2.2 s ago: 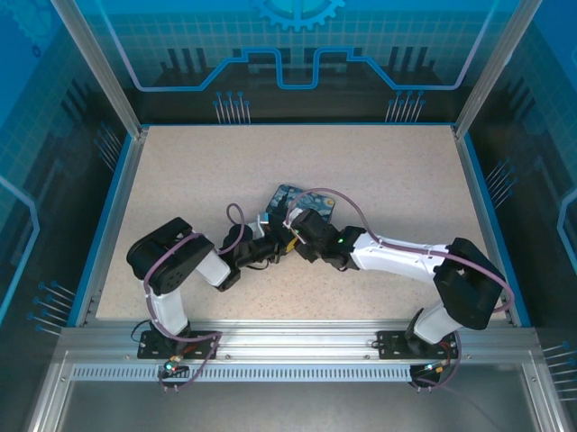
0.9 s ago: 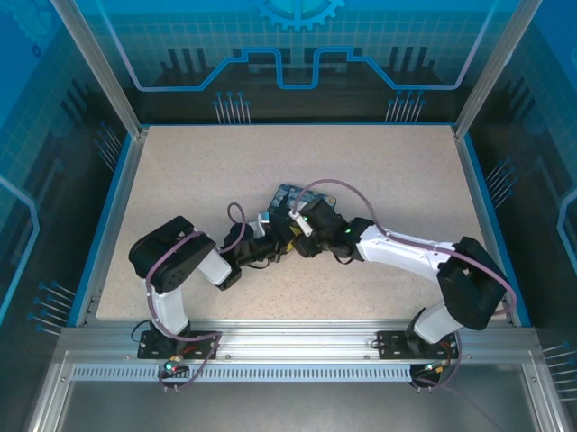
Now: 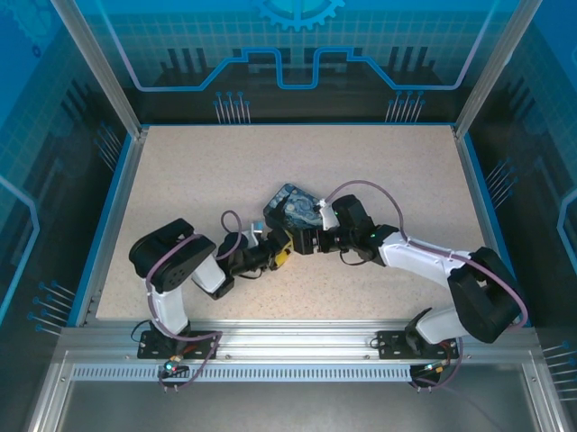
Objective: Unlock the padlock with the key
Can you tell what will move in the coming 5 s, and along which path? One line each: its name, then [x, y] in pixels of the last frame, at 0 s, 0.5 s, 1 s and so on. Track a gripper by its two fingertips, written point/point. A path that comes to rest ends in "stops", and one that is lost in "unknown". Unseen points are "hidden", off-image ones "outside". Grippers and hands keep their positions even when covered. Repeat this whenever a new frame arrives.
blue Starry Night tin box: [294, 212] [294, 209] [296, 208] [298, 203] [299, 191] [300, 184] [300, 184] [300, 184] [300, 184] [300, 184] [305, 189]
small teal padlock: hidden [281, 236] [284, 235] [287, 231] [295, 218] [300, 211] [300, 211] [300, 211] [300, 211] [300, 211] [312, 216]
small metal keys on ring: hidden hidden hidden [291, 243] [298, 233] [304, 225] [304, 225] [304, 225] [304, 225] [304, 225] [310, 230]
robot's left gripper: [289, 251]/[293, 239] [273, 234]/[276, 218] [239, 200]/[258, 187] [222, 192]/[248, 180] [226, 197]/[252, 185] [234, 192]/[260, 181] [237, 191]/[263, 180] [238, 192]/[264, 181] stops
robot's right gripper: [293, 243]/[311, 240] [284, 243]/[301, 241] [279, 258]/[297, 255] [281, 244]/[301, 246] [301, 205]/[319, 213] [305, 205]/[320, 210] [298, 216]/[311, 219] [293, 216]/[305, 218] [295, 215]/[303, 216] [297, 215]/[301, 215] [310, 220]/[311, 220]

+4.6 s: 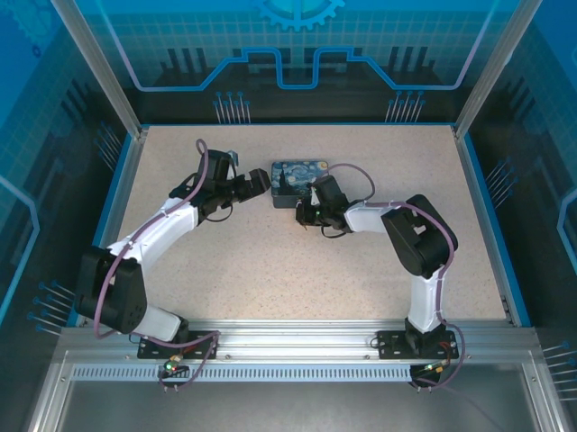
blue Starry Night tin box: [300, 184] [305, 190] stops
small teal padlock: [300, 211] [314, 217] [319, 216] [320, 215] [320, 215] [321, 215] [329, 214] [340, 212] [341, 222] [340, 227] [340, 227]
small metal keys on ring: [304, 225] [311, 230] [313, 231] [313, 229] [314, 228] [315, 226] [322, 223] [332, 219] [335, 229] [335, 234] [335, 234]
robot's left gripper: [240, 193]/[266, 182] [244, 192]/[270, 182] [258, 188]/[288, 184] [255, 195]/[285, 193] [261, 200]/[291, 199] [263, 200]/[291, 199] [265, 199]/[291, 199] [263, 199]/[292, 199] [261, 194]/[292, 194] [217, 174]/[251, 168] [174, 201]/[208, 194]
robot's right gripper: [298, 215]/[300, 215] [313, 220]/[314, 220] [317, 220]/[319, 221] [319, 223]/[320, 224] [320, 223]/[321, 223] [318, 217]/[319, 218] [326, 207]/[326, 207] [337, 210]/[338, 210] [342, 226]/[349, 232] [360, 204]/[383, 218] [394, 183]/[426, 193]

